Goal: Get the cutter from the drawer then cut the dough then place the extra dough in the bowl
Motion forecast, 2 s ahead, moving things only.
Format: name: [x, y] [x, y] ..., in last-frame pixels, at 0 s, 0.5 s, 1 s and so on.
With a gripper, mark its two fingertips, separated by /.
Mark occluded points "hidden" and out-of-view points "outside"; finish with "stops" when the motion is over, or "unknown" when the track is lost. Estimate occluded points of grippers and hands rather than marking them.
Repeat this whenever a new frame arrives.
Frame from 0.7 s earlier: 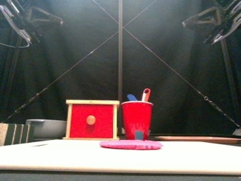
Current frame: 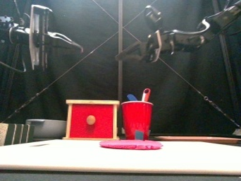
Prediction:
robot's left gripper: [76, 46]/[76, 45] [76, 82]/[82, 67] [75, 104]/[87, 86] [78, 121]/[93, 104] [82, 124]/[94, 112]
robot's right gripper: [123, 53]/[123, 53] [92, 84]/[92, 84] [87, 101]/[87, 101] [87, 104]/[87, 104] [86, 103]/[86, 103]

